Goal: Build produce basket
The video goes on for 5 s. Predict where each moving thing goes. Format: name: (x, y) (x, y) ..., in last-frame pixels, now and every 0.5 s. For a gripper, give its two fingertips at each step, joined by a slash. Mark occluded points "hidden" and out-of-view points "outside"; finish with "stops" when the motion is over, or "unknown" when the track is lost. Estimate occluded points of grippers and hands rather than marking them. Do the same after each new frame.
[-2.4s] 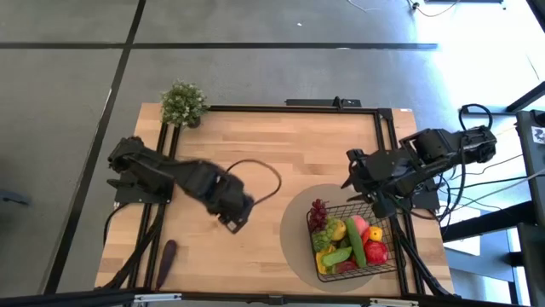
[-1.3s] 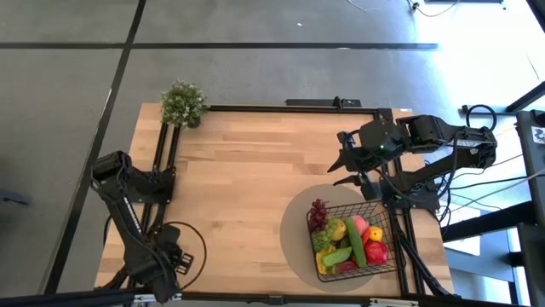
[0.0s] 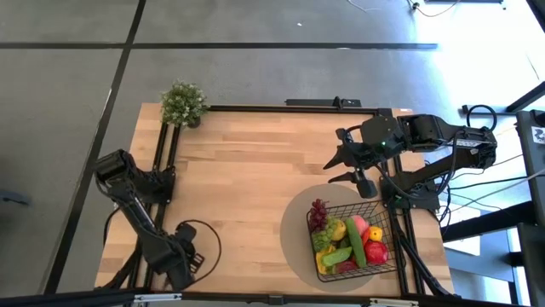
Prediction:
purple eggplant: hidden hidden hidden hidden (188, 256) (198, 251) (219, 235) (251, 209) (270, 197) (290, 185) (290, 185)
robot's left gripper: (179, 246)/(186, 251) (175, 262)/(183, 266) (171, 267)/(179, 271) (175, 265)/(183, 268) (178, 267)/(186, 270) (181, 268)/(184, 269) (214, 251)/(215, 252) (247, 210)/(247, 211) (268, 190)/(268, 192) (279, 189)/(278, 191) (280, 189)/(279, 191)
robot's right gripper: (328, 181)/(325, 170) (328, 178)/(324, 167) (328, 178)/(324, 167) (328, 178)/(324, 167) (328, 178)/(324, 167) (328, 178)/(324, 167) (332, 175)/(328, 164) (340, 176)/(335, 164) (340, 176)/(337, 165) (324, 176)/(320, 165) (313, 181)/(308, 171)

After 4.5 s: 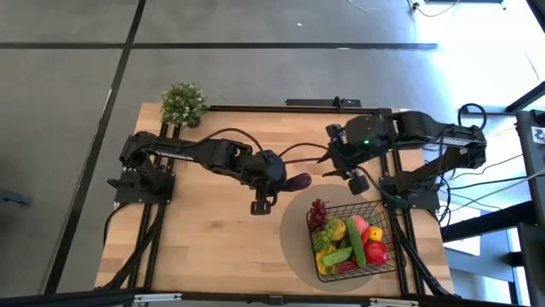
purple eggplant: (290, 185) (290, 185) (290, 185) (290, 184) (292, 181) (292, 181) (292, 180) (292, 180) (293, 180) (304, 189) (339, 225)
robot's left gripper: (279, 189)/(278, 191) (280, 189)/(279, 191) (279, 187)/(279, 189) (279, 186)/(279, 188) (280, 183)/(280, 186) (280, 183)/(280, 186) (281, 180)/(280, 188) (268, 181)/(268, 188) (258, 179)/(259, 186) (245, 169)/(247, 177) (244, 167)/(245, 175)
robot's right gripper: (324, 176)/(320, 165) (313, 181)/(308, 171) (310, 188)/(304, 178) (307, 187)/(301, 176) (307, 181)/(303, 172) (307, 180)/(303, 171) (307, 180)/(303, 171) (307, 179)/(304, 171) (309, 179)/(306, 172) (315, 178)/(313, 174) (341, 191)/(341, 190)

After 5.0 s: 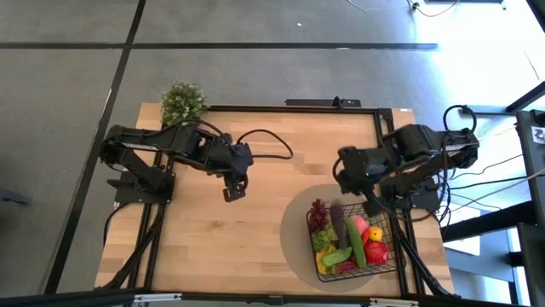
purple eggplant: (339, 225) (344, 239) stops
robot's left gripper: (244, 167)/(245, 175) (244, 167)/(246, 174) (239, 162)/(239, 165) (206, 157)/(206, 157) (197, 165)/(197, 165) (187, 164)/(187, 164) (176, 166)/(176, 166) (186, 176)/(186, 176) (205, 193)/(205, 193) (209, 200)/(209, 200) (209, 200)/(209, 200)
robot's right gripper: (341, 191)/(341, 190) (349, 200)/(349, 200) (349, 190)/(349, 190) (370, 170)/(370, 170) (373, 171)/(373, 171) (375, 174)/(375, 174) (387, 168)/(387, 168) (372, 174)/(372, 174) (351, 191)/(351, 191) (345, 192)/(345, 192) (345, 190)/(345, 189)

